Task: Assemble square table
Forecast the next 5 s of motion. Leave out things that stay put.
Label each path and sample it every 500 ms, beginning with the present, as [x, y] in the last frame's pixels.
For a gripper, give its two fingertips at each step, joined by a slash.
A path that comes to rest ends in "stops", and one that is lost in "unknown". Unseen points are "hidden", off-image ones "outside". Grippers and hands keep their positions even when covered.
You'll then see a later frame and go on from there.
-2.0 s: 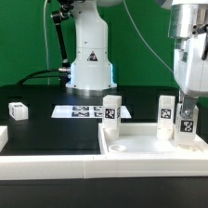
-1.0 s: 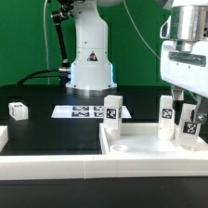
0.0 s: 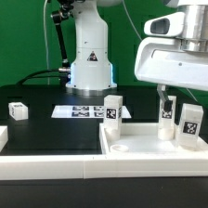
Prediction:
white table leg with tags: [190, 127] [190, 127] [183, 126] [181, 126] [182, 126] [184, 126] [187, 126] [189, 126] [186, 128] stops
gripper: [172, 111]/outside [168, 112]/[206, 118] [178, 113]/[197, 117] [177, 113]/[193, 117] [181, 113]/[192, 117] [185, 114]/[191, 117] [193, 116]/[194, 118] [199, 116]/[200, 118] [185, 116]/[201, 120] [175, 114]/[206, 120] [167, 114]/[206, 119]

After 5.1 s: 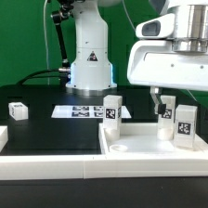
gripper: [166, 114]/[206, 119] [176, 115]/[194, 118] [176, 116]/[191, 119] [176, 115]/[185, 118] [181, 116]/[183, 118] [184, 116]/[182, 118] [182, 115]/[183, 120] [174, 113]/[193, 119] [167, 112]/[199, 119] [164, 113]/[203, 119] [174, 114]/[200, 118]

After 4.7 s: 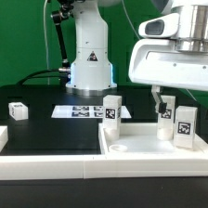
gripper: [167, 113]/[206, 119] [178, 114]/[196, 117] [178, 114]/[195, 117] [177, 115]/[186, 117] [181, 115]/[184, 117] [191, 115]/[191, 116] [191, 115]/[191, 117] [182, 112]/[200, 117] [175, 112]/[204, 118] [168, 112]/[206, 118] [173, 113]/[197, 116]

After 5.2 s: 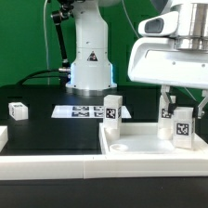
gripper: [176, 113]/[194, 116] [177, 114]/[193, 116] [179, 115]/[188, 117] [183, 115]/[185, 116] [186, 115]/[185, 116] [184, 115]/[186, 118] [179, 113]/[201, 117] [173, 113]/[206, 118] [173, 115]/[204, 119] [179, 116]/[196, 118] [178, 116]/[192, 118]

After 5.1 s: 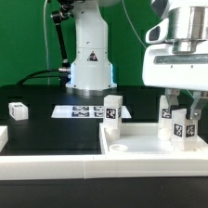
gripper: [179, 116]/[191, 118] [183, 116]/[189, 118] [187, 116]/[187, 117] [189, 116]/[188, 117] [185, 115]/[190, 119] [180, 115]/[202, 120] [171, 115]/[204, 120] [166, 114]/[206, 121] [176, 116]/[194, 119] [177, 116]/[193, 119] [179, 116]/[189, 118]

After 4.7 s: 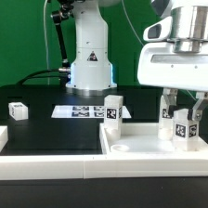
gripper: [177, 116]/[192, 119] [180, 116]/[188, 118] [182, 116]/[183, 118] [180, 116]/[180, 118] [177, 108]/[186, 111] [168, 94]/[189, 95] [159, 94]/[185, 96] [127, 88]/[157, 87] [113, 89]/[151, 90] [95, 92]/[136, 95] [80, 88]/[117, 91]

